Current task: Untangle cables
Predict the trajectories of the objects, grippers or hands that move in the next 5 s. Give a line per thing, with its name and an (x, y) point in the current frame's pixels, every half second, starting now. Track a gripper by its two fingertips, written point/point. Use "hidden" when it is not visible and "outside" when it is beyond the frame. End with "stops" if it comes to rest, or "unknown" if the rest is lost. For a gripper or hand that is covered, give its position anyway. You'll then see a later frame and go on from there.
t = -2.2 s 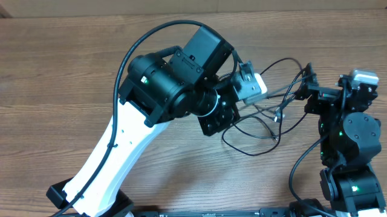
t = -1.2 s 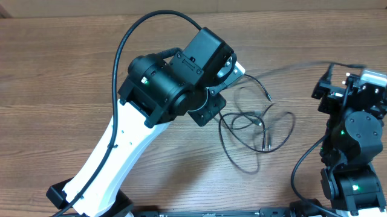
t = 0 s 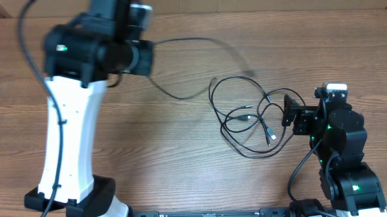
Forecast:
thin black cable: (178, 65) (139, 78) (100, 91) (76, 92) (68, 99) (62, 98) (90, 85) (101, 86) (103, 88) stops
robot's left gripper: (140, 60)/(140, 60) (73, 61)/(73, 61) (26, 72)/(26, 72) (14, 82)/(14, 82) outside outside (33, 69)/(33, 69) (22, 73)/(49, 61) (30, 70)/(57, 59) (108, 47)/(133, 50) (150, 58)/(173, 68)
robot's right gripper: (287, 97)/(325, 97) (285, 98)/(322, 97) (283, 102)/(320, 101) (283, 104)/(319, 104) (283, 107)/(319, 107) (282, 109)/(319, 108) (282, 109)/(319, 108) (282, 109)/(318, 108) (281, 109)/(316, 108) (278, 109)/(313, 108) (278, 109)/(313, 108)

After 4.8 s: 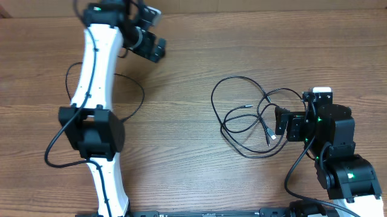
thin black cable: (103, 90) (103, 90) (103, 90) (96, 92) (73, 92) (48, 96) (45, 98) (42, 100) (40, 101) (42, 102) (44, 103)
robot's left gripper: (141, 46)/(166, 55) (147, 76)/(170, 84) (144, 94)/(166, 103) (122, 96)/(145, 101) (98, 100)/(123, 98) (79, 110)/(100, 94) (74, 115)/(90, 94) (64, 118)/(82, 98) (56, 120)/(75, 101) (50, 100)/(74, 82) (121, 60)/(153, 66)
robot's right gripper: (278, 109)/(313, 108) (278, 109)/(313, 108) (278, 109)/(313, 108) (278, 109)/(313, 108) (278, 110)/(313, 108) (278, 110)/(313, 108) (278, 110)/(313, 108) (274, 110)/(308, 109) (274, 109)/(307, 108) (274, 109)/(307, 108) (272, 107)/(306, 105)

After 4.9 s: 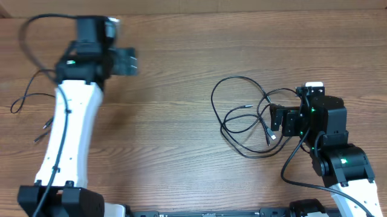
long black cable with slim plugs: (247, 111) (247, 111) (247, 111) (247, 111) (247, 111) (248, 108) (250, 88) (244, 56) (223, 47) (187, 39) (110, 30)
robot's left gripper: (99, 58)/(133, 60) (186, 76)/(212, 93) (226, 103)/(244, 126) (241, 111)/(253, 138) (243, 119)/(251, 135) (248, 123)/(248, 123) (250, 66)/(250, 67) (213, 15)/(213, 15) (188, 10)/(188, 10) outside (44, 2)/(44, 2)
robot's right gripper: (273, 107)/(306, 105) (277, 100)/(313, 98) (297, 98)/(337, 100) (300, 98)/(340, 101) (300, 98)/(340, 102) stops

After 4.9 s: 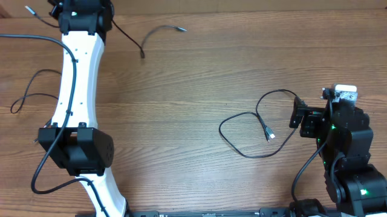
long black cable with slim plugs: (112, 27) (105, 39) (98, 51) (92, 61) (92, 60) (92, 59) (90, 59) (87, 63) stops
robot's left gripper: outside (20, 28)/(34, 2) (71, 18)/outside (143, 22)/(171, 12) (159, 41)/(184, 34) (137, 45)/(161, 36) (97, 58)/(119, 46) (59, 80)/(77, 62) (61, 66)/(79, 48) (106, 34)/(122, 16) (144, 24)/(166, 18)

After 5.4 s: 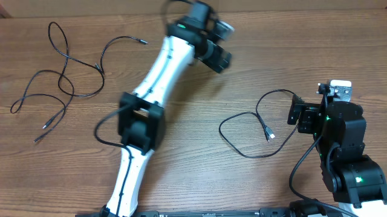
long black cable with slim plugs: (85, 63) (85, 63) (85, 63) (85, 63) (85, 63) (85, 63) (83, 63) (78, 65) (74, 66) (77, 65) (79, 64)
black cable with silver USB plug: (263, 124) (263, 124) (263, 124) (261, 125) (247, 132) (219, 125) (188, 115) (159, 108) (129, 101) stops
robot's left gripper: (209, 52)/(230, 66) (238, 82)/(253, 104) (254, 92)/(269, 116) (241, 96)/(260, 115) (217, 106)/(237, 124) (166, 96)/(191, 103) (126, 100)/(151, 95) (83, 113)/(105, 98) (68, 121)/(89, 104) (72, 105)/(99, 90) (126, 84)/(157, 81)
robot's right gripper: (296, 97)/(335, 100) (309, 87)/(349, 95) (319, 79)/(361, 90) (318, 80)/(361, 90) (317, 80)/(360, 90) (317, 80)/(359, 90) (317, 80)/(359, 90) (316, 79)/(358, 89) (311, 78)/(353, 86) stops

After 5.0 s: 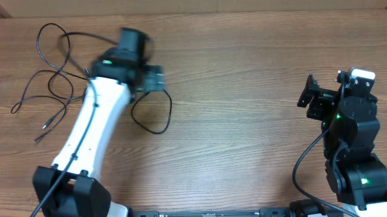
robot's left gripper: (126, 84)/(157, 81) (174, 82)/(205, 89) (174, 82)/(205, 89) (174, 82)/(205, 89) (178, 71)/(213, 80) (168, 66)/(205, 76) (128, 103)/(159, 112) (112, 118)/(142, 119) (115, 128)/(144, 127) stops
robot's right gripper: (311, 78)/(353, 86) (308, 91)/(349, 98) stops

